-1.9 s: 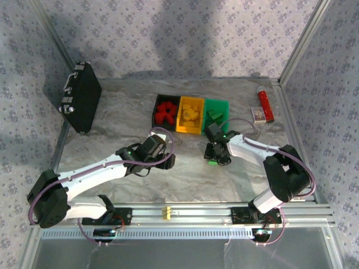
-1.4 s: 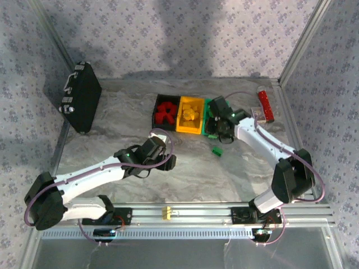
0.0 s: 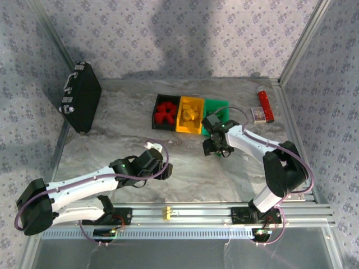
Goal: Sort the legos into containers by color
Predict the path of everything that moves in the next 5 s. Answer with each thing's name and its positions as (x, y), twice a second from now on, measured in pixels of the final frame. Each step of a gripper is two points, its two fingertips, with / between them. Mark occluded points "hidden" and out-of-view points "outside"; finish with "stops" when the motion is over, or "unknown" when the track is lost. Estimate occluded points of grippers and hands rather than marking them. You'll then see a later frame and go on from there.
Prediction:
green lego brick: (217, 151) (218, 152) (215, 147) (213, 142) (218, 161) (218, 161) (218, 160) (215, 146) (213, 122) (212, 121) (213, 115)
robot's right gripper: (209, 151)/(225, 149) (211, 152)/(222, 149) (212, 149)/(217, 148) (214, 116)/(220, 116) (214, 135)/(226, 135) (212, 157)/(225, 156) (212, 162)/(222, 161) (212, 139)/(218, 139) (209, 118)/(221, 119) (219, 128)/(227, 129) (224, 120)/(230, 121)

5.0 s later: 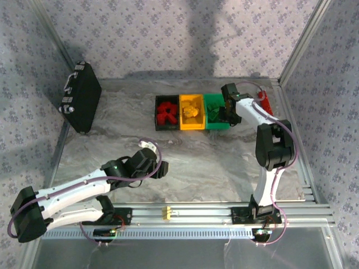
robot's left gripper: (151, 162)/(165, 165) (144, 158)/(160, 160) (129, 140)/(148, 142) (102, 142)/(125, 142) (94, 153)/(116, 150) (85, 154)/(107, 147) (84, 153)/(104, 144) (93, 143)/(114, 137) (102, 136)/(122, 135) (104, 133)/(124, 133) (96, 125)/(116, 122)
robot's right gripper: (224, 120)/(230, 121) (220, 122)/(231, 123) (232, 123)/(253, 126) (247, 139)/(269, 143) (249, 148)/(270, 153) (252, 143)/(273, 150) (252, 136)/(272, 143) (241, 133)/(261, 135) (239, 131)/(260, 132) (245, 124)/(265, 126) (243, 127)/(263, 129)

